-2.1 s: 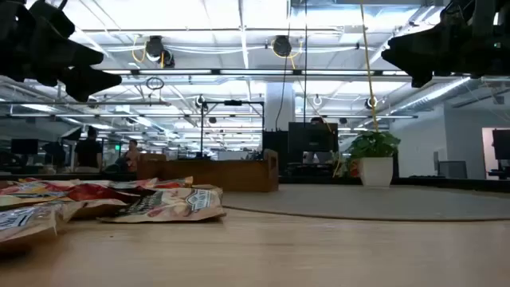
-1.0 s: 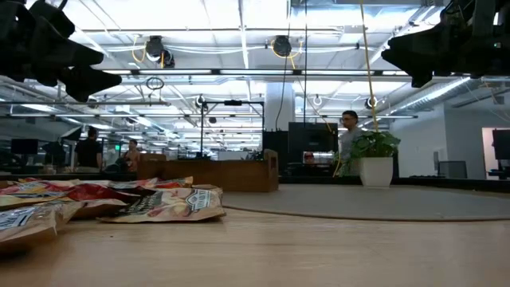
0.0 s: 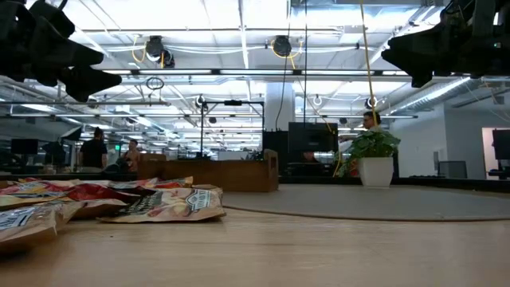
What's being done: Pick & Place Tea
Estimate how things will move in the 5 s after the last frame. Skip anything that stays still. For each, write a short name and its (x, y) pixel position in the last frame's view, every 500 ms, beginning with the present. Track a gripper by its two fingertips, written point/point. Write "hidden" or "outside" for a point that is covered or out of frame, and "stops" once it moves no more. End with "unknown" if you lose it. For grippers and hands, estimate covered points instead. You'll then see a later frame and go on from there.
robot's left gripper: (125, 78)/(106, 57) (125, 78)/(106, 57) (125, 78)/(106, 57) (125, 78)/(106, 57) (125, 78)/(106, 57) (128, 64)/(113, 41) (129, 77)/(123, 55) (111, 119)/(118, 110) (26, 145)/(35, 149) (31, 176)/(54, 170) (25, 197)/(50, 188)

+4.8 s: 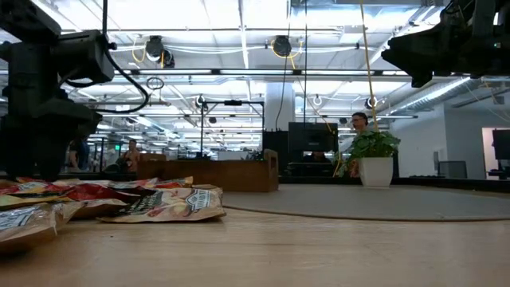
yellow tea packet: (33, 183) (33, 184) (35, 183) (106, 134) (160, 115) (182, 132) (187, 148) (187, 149) (180, 160) hidden hidden
robot's left gripper: (22, 196)/(48, 188) (29, 197)/(52, 188) (39, 194)/(45, 192) (92, 145)/(93, 144) (161, 112)/(162, 112) (176, 138)/(177, 138) (180, 155)/(180, 155) (178, 156)/(181, 156) (176, 154)/(184, 154) (180, 132)/(188, 134) (179, 138)/(179, 138)

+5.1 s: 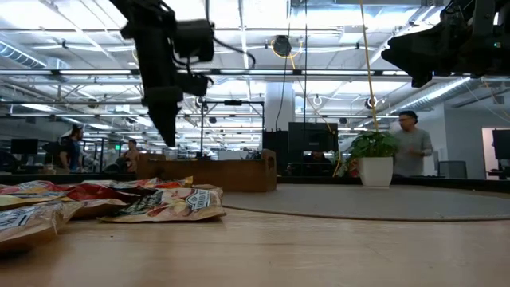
robot's left gripper: (174, 150)/(174, 150) (166, 172)/(166, 172) (162, 183)/(162, 183) (169, 180)/(169, 180) (170, 178)/(170, 178) (171, 175)/(171, 175) (177, 138)/(177, 138) (184, 153)/(186, 148) (186, 168)/(189, 164) (177, 176)/(178, 173) (170, 189)/(170, 185)

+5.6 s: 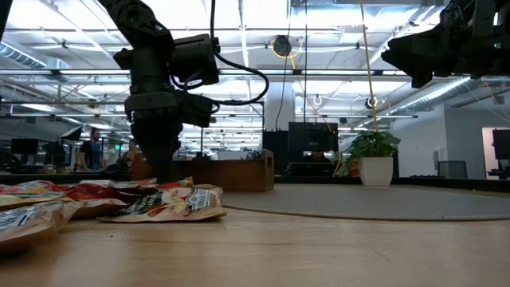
yellow tea packet: (175, 185) (174, 186) (174, 187) (173, 188) (172, 189) (177, 161) (170, 126) (173, 137) (173, 155) (174, 158) (174, 161)
robot's left gripper: (168, 188)/(166, 185) (167, 186)/(167, 186) (165, 178)/(165, 171) (183, 156)/(185, 154) (170, 202)/(171, 206) (175, 167)/(175, 167) (166, 114)/(165, 115) (169, 144)/(169, 145) (165, 157)/(164, 160) (166, 156)/(163, 164) (168, 146)/(164, 160)

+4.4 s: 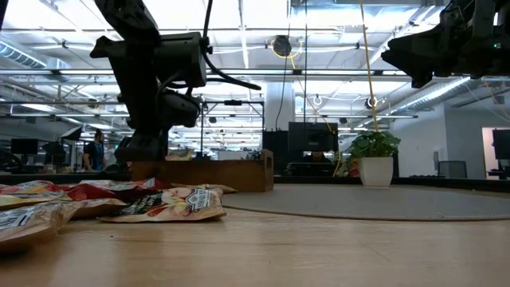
robot's left gripper: (166, 157)/(163, 164) (169, 146)/(165, 160) (172, 139)/(170, 143) (160, 155)/(160, 155) (164, 172)/(164, 172) (161, 181)/(161, 181) (166, 174)/(166, 174) (167, 173)/(167, 174) (169, 167)/(169, 167) (154, 142)/(154, 142) (70, 130)/(55, 107)

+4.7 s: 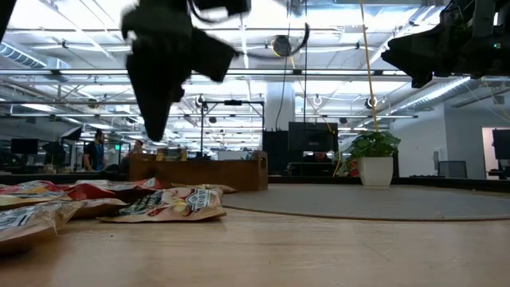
yellow tea packet: (24, 202) (19, 202) (14, 203) (10, 204) (9, 206) (8, 208) (6, 204) (15, 183) (72, 115) (124, 78) (157, 93)
tan printed snack pouch: (166, 205) (166, 205) (166, 205) (166, 205) (168, 205) (170, 205) (170, 205) (171, 205) (179, 204) (184, 203) (184, 203)
tan printed snack pouch: (20, 226) (16, 226) (13, 227) (10, 228) (44, 220) (72, 213) (71, 213) (73, 212) (88, 210) (97, 208) (97, 208)
robot's left gripper: (151, 142)/(150, 139) (37, 127)/(16, 105) outside outside outside outside outside outside outside (147, 67)/(147, 67) (184, 99)/(184, 99)

